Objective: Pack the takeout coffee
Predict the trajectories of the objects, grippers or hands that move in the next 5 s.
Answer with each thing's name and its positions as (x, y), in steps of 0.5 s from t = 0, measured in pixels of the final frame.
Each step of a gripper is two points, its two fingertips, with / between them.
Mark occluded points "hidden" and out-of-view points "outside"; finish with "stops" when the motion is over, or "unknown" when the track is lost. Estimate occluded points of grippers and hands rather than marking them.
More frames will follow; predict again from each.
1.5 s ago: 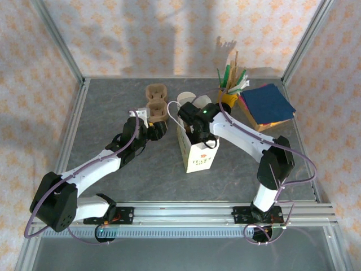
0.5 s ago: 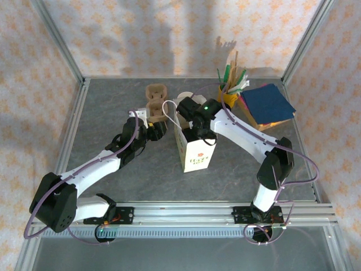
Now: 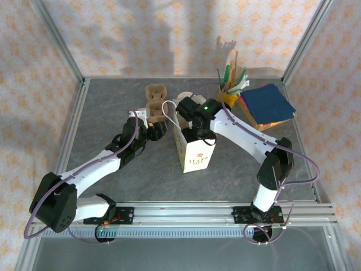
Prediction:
brown pulp carrier with coffee cup: (189, 133) (189, 134) (189, 134) (189, 135) (190, 138) (191, 139) (190, 141) (190, 141) (190, 141) (190, 141) hidden

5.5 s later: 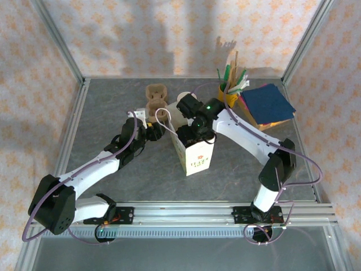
brown paper-wrapped straw: (230, 81) (230, 81) (230, 81) (230, 81) (230, 81) (230, 81) (230, 81) (229, 82) (230, 77) (231, 71) (215, 73)
robot's left gripper: (151, 124)/(162, 123) (150, 125)/(162, 123) (150, 125)/(162, 123) (149, 124)/(161, 123) (143, 121)/(155, 119) stops
robot's right gripper: (183, 142)/(200, 138) (181, 137)/(198, 133) (177, 127)/(195, 124) (184, 100)/(203, 98) (228, 64)/(244, 69) (227, 72)/(240, 75) (224, 69)/(232, 70) (227, 72)/(229, 72) (231, 67)/(231, 67) (245, 41)/(245, 41) (239, 53)/(239, 53)

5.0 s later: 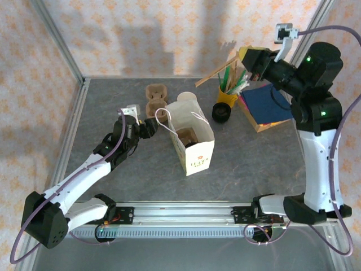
brown paper-wrapped straw: (217, 71) (187, 108) (186, 110) (192, 96) (183, 109) (178, 120) (178, 127) stops
robot's left gripper: (140, 121)/(154, 119) (141, 121)/(154, 119) (141, 121)/(154, 119) (141, 121)/(154, 119) (141, 122)/(154, 120) (142, 122)/(155, 121) (142, 122)/(155, 121) (141, 122)/(155, 120) (121, 107)/(137, 101) (118, 108)/(138, 103) (119, 108)/(139, 103)
robot's right gripper: (240, 50)/(240, 50) (201, 83)/(201, 83) (197, 88)/(197, 88) (205, 74)/(205, 74) (191, 85)/(191, 85) (177, 98)/(178, 98) (178, 97)/(188, 93) (197, 86)/(214, 83) (271, 77)/(291, 91) (266, 96)/(283, 108) (260, 98)/(276, 108)

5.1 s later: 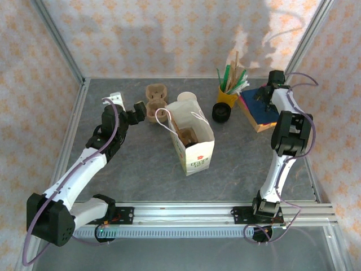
navy blue napkin: (267, 104) (266, 103) (269, 99) (275, 91) (263, 74) (216, 86) (184, 109) (183, 117) (187, 120) (190, 124) (191, 126)
robot's left gripper: (119, 108)/(139, 103) (120, 108)/(140, 104) (120, 108)/(140, 103) (119, 108)/(140, 103) (119, 100)/(140, 95) (124, 100)/(143, 95) (127, 101)/(144, 95) (127, 102)/(145, 97) (129, 104)/(146, 99) stops
robot's right gripper: (260, 99)/(275, 108) (261, 104)/(271, 110) (264, 104)/(269, 108) (269, 98)/(271, 99) (275, 66)/(275, 66) (215, 80)/(215, 80) (186, 104)/(186, 104) (184, 118)/(184, 118) (189, 120)/(189, 120) (189, 127)/(189, 127) (188, 129)/(189, 129)

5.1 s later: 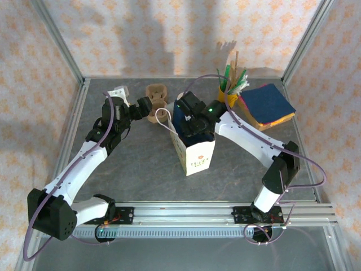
navy blue napkin: (191, 127) (190, 125) (190, 127) (191, 135) stops
robot's right gripper: (187, 129)/(190, 128) (181, 117)/(188, 115) (181, 119)/(185, 118) (182, 124)/(185, 123) (179, 94)/(190, 92) (253, 80)/(273, 89) (275, 96)/(291, 109) (266, 98)/(281, 109) (264, 94)/(278, 105) (260, 101)/(273, 110) (263, 104)/(271, 109)

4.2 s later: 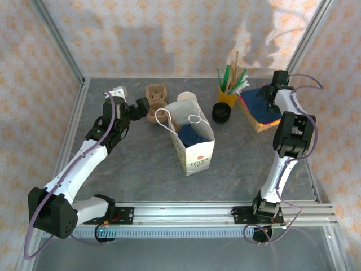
navy blue napkin: (267, 104) (267, 104) (267, 104) (269, 99) (275, 74) (212, 86) (181, 106) (183, 119) (186, 123) stops
robot's right gripper: (263, 97)/(276, 107) (261, 102)/(272, 110) (263, 104)/(269, 108) (269, 97)/(270, 98) (279, 75)/(279, 75) (211, 81)/(211, 81) (183, 104)/(183, 104) (184, 118)/(184, 118) (189, 123)/(190, 123) (187, 125)/(191, 123) (180, 114)/(188, 111)

